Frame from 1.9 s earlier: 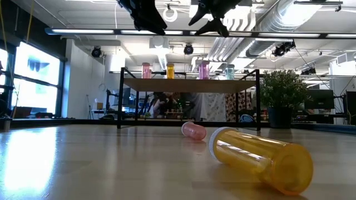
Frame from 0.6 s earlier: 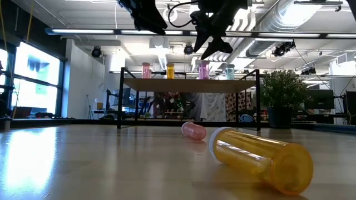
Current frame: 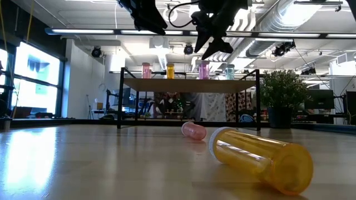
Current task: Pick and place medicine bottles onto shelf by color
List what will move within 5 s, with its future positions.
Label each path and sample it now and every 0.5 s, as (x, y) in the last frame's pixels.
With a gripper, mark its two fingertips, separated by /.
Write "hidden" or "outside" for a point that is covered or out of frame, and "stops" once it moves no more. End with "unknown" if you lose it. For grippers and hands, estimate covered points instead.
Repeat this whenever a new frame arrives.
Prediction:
robot's right gripper: (196, 53)/(202, 59) (202, 45)/(208, 53) (210, 49)/(212, 55) (211, 61)/(212, 65) (206, 62)/(207, 66) (203, 65)/(205, 69) (205, 66)/(207, 70) (198, 50)/(203, 56) (199, 50)/(206, 56) (202, 61)/(208, 65) (201, 61)/(208, 66)

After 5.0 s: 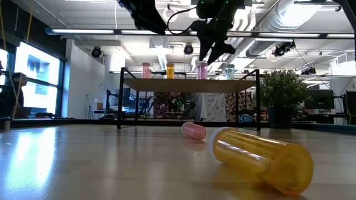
robot's right gripper: (201, 61)/(208, 66) (200, 64)/(207, 68) (201, 64)/(207, 68) (202, 65)/(207, 68) (203, 64)/(207, 67) (203, 64)/(207, 66) (205, 65)/(209, 67) (203, 65)/(209, 68) (200, 62)/(207, 66) (204, 40)/(210, 46) (227, 27)/(234, 34)

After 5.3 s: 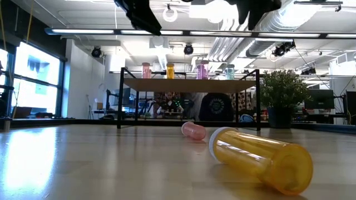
pink medicine bottle: (194, 131) (194, 131) (194, 131) (194, 131) (194, 131) (194, 131) (194, 131) (194, 131) (200, 131) (191, 125) (172, 106)
robot's left gripper: (160, 34)/(160, 29) (148, 40)/(147, 30) (131, 44)/(133, 31) (113, 36)/(114, 18) (105, 34)/(107, 15) (101, 46)/(102, 32) (104, 38)/(104, 23) (108, 41)/(109, 28) (108, 41)/(108, 29) (106, 42)/(106, 29) (103, 34)/(101, 18)
robot's right gripper: (242, 25)/(250, 30) (267, 37)/(276, 41) (240, 46)/(248, 56) (214, 32)/(221, 48) (201, 24)/(209, 44) (194, 79)/(208, 94) (190, 96)/(205, 106) (190, 122)/(206, 129) (197, 132)/(211, 137) (201, 133)/(208, 136) (168, 108)/(174, 113)

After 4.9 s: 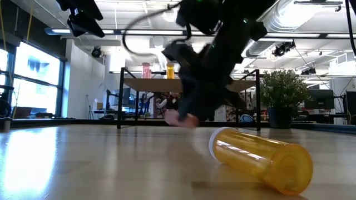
pink medicine bottle: (181, 119) (133, 52) (126, 34) (118, 16) (119, 18) (120, 19) (120, 19) (123, 27) (132, 38) (141, 50) (140, 64)
robot's left gripper: (105, 36)/(103, 21) (102, 32)/(96, 15) (107, 22)/(98, 3) (122, 24)/(117, 5) (122, 22)/(118, 8) (121, 20)/(119, 11) (122, 19)/(119, 10) (123, 27)/(121, 20) (132, 37)/(132, 33) (140, 48)/(140, 45) (140, 63)/(140, 61)
robot's right gripper: (180, 120)/(187, 125) (132, 52)/(137, 58) (122, 26)/(126, 32) (119, 18)/(122, 23) (120, 20)/(123, 26) (120, 20)/(123, 26) (119, 19)/(124, 27) (131, 11)/(139, 25) (160, 9)/(167, 19) (179, 9)/(185, 17) (183, 16)/(189, 23)

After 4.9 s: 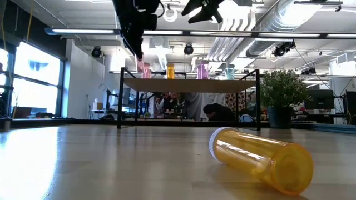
robot's left gripper: (140, 60)/(140, 58) (140, 66)/(140, 65) (142, 66)/(142, 65) (142, 67)/(142, 66) (141, 68)/(141, 66) (143, 65)/(143, 63) (143, 59)/(143, 57) (148, 52)/(149, 51) (146, 53)/(153, 49) (143, 58)/(151, 56) (142, 63)/(149, 61)

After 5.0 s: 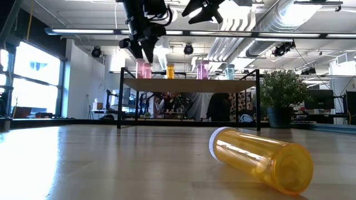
robot's left gripper: (142, 64)/(150, 62) (139, 67)/(147, 66) (138, 67)/(145, 67) (140, 62)/(147, 62) (143, 33)/(147, 26) (131, 32)/(131, 21) (124, 22)/(120, 7) (120, 14)/outside (118, 13)/outside stops
robot's right gripper: (183, 16)/(189, 23) (183, 16)/(189, 23) (182, 14)/(188, 22) (182, 13)/(188, 21) (192, 14)/(199, 26) outside/(203, 13) outside/(215, 21) (208, 40)/(238, 66) (217, 108)/(251, 126) (220, 152)/(256, 163) (231, 158)/(247, 162)

